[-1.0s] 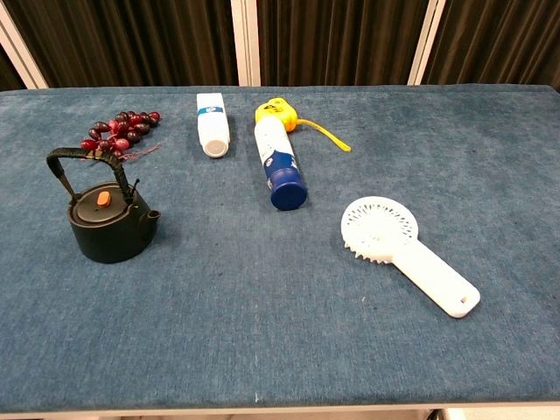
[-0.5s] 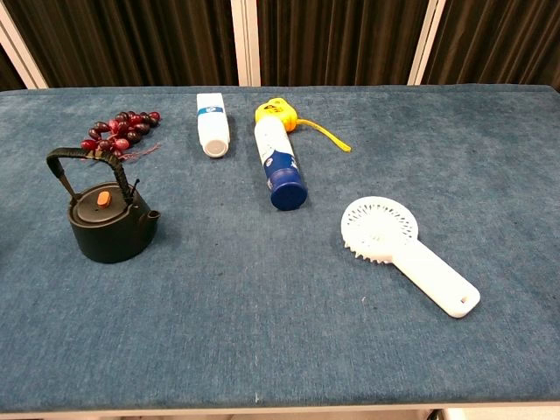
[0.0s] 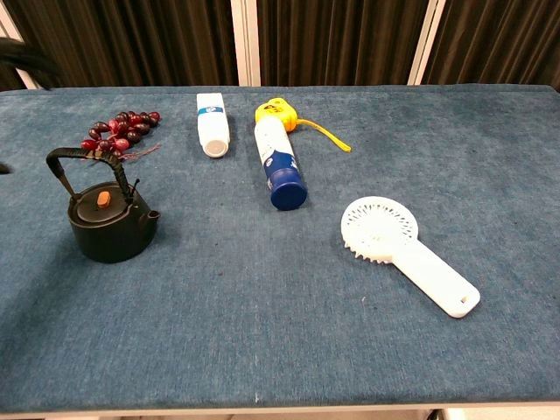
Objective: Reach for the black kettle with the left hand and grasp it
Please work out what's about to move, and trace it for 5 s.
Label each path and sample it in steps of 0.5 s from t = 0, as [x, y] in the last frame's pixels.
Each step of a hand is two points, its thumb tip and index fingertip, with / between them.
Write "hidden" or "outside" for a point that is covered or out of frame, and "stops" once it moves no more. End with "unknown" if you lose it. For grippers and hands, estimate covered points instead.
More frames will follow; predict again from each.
black kettle: [109, 215] [109, 215] [109, 215] [109, 217] [111, 219] [115, 218] [96, 202] [87, 199] [77, 194] [61, 176] [53, 163]
left robot hand: [10, 171]/[59, 73] [84, 194]/[119, 135] [96, 214]/[113, 169] [104, 227]/[100, 186] [115, 243]/[98, 189] [155, 161]/[102, 168] [144, 158]/[93, 160] [130, 167]/[93, 160] [109, 160]/[87, 158] [94, 143]/[74, 142] [89, 132]/[69, 131]

